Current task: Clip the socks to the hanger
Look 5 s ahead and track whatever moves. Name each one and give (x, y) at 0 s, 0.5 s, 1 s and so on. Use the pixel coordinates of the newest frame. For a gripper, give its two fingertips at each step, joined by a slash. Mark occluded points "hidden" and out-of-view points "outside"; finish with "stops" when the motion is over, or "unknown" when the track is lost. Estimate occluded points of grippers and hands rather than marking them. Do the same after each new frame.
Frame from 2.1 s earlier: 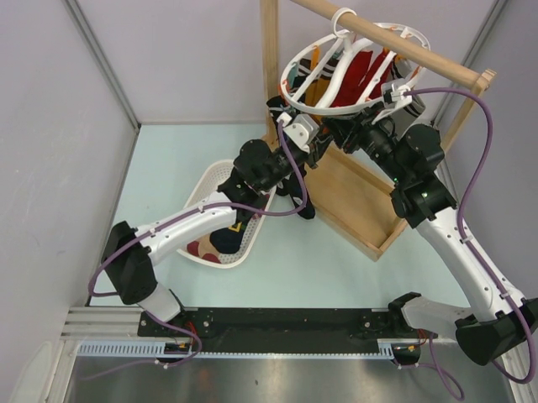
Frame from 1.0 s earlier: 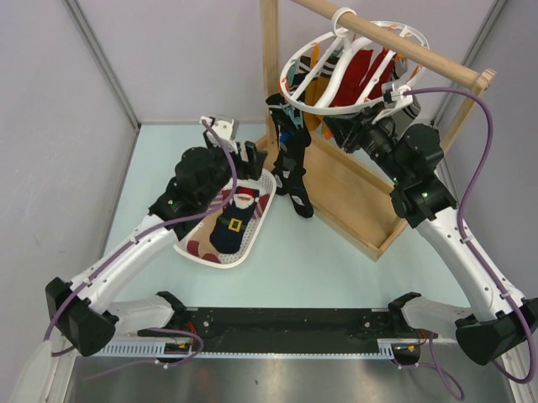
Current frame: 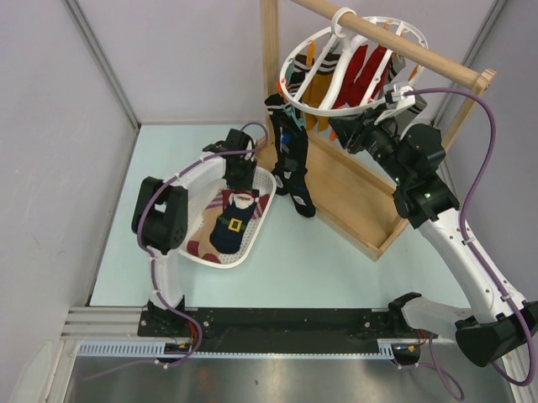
navy Santa sock: (235, 221) (235, 221) (233, 220) (231, 207) (247, 187) (288, 185) (320, 175) (328, 168) stops
robot's left gripper: (243, 191)/(252, 192) (243, 198)/(252, 200) (245, 199)/(245, 199) (235, 181)/(236, 181) (250, 163)/(250, 163) (295, 166)/(295, 166) (326, 162)/(326, 162) (329, 146)/(329, 146) (327, 147)/(327, 147) (328, 145)/(328, 145) (328, 139)/(328, 139)

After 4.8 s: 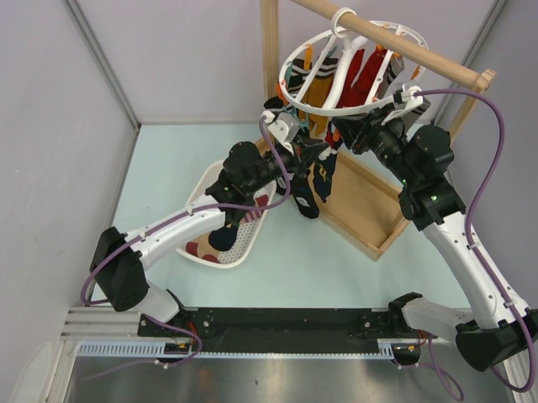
navy Santa sock: (325, 165) (328, 164) (323, 161) (315, 158) (311, 157) (308, 156) (308, 156) (307, 156) (302, 154) (327, 157) (320, 155)
robot's left gripper: (327, 142)/(327, 142) (329, 139)/(329, 139) (326, 136)/(326, 136) (314, 130)/(314, 130) (310, 129)/(311, 129) (309, 129)/(310, 129) (308, 128)/(309, 129) (308, 129)/(308, 130) (302, 127)/(304, 129) (291, 123)/(301, 129) (247, 148)/(269, 159)
robot's right gripper: (335, 118)/(339, 116) (334, 117)/(339, 116) (330, 128)/(353, 116) (349, 124)/(378, 113) (346, 120)/(373, 111) (334, 118)/(364, 109) (340, 112)/(366, 107) (349, 110)/(358, 109) (349, 113)/(357, 112) (340, 116)/(348, 115) (341, 115)/(349, 114)

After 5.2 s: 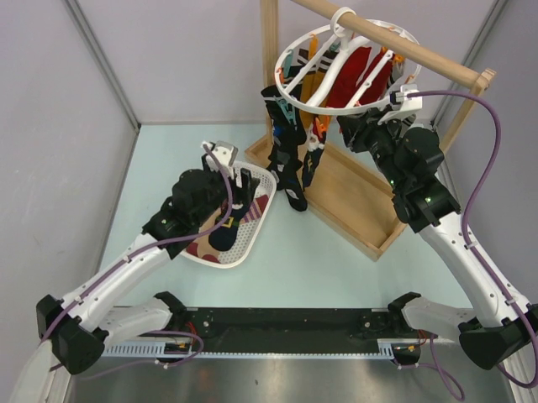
navy Santa sock: (314, 154) (327, 156) (320, 156) (325, 156) stops
navy Santa sock: (230, 221) (230, 221) (230, 221) (229, 220) (229, 209) (246, 176) (287, 182) (326, 180) (333, 174) (336, 171) (336, 170)
robot's left gripper: (235, 169)/(259, 178) (227, 184)/(248, 187) (241, 187)/(251, 188) (246, 192)/(247, 192) (239, 180)/(239, 180) (236, 151)/(236, 151) (290, 158)/(290, 159) (331, 156)/(331, 157) (340, 150)/(341, 150) (343, 144)/(343, 144) (342, 144)/(342, 144)

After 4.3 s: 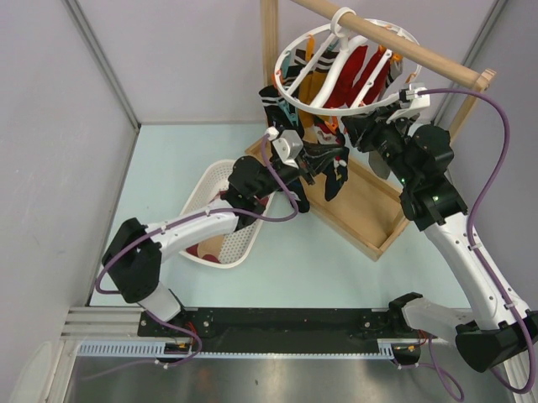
navy Santa sock: (336, 171) (336, 170) (336, 169) (335, 168) (335, 167) (337, 167) (336, 168) (342, 158) (348, 152) stops
robot's left gripper: (342, 148)/(342, 148) (343, 142)/(343, 142) (341, 141)/(342, 141) (341, 138)/(341, 138) (340, 137)/(340, 137) (340, 136)/(340, 136) (339, 135)/(339, 135) (333, 123)/(345, 141) (265, 120)/(293, 142) (157, 186)/(192, 187) (135, 201)/(170, 196)
robot's right gripper: (345, 116)/(352, 115) (344, 116)/(351, 115) (344, 115)/(351, 114) (342, 116)/(349, 114) (342, 116)/(349, 115) (342, 117)/(349, 115) (338, 118)/(353, 114) (348, 121)/(375, 113) (387, 148)/(425, 140) (426, 188)/(467, 189) (440, 206)/(482, 211)

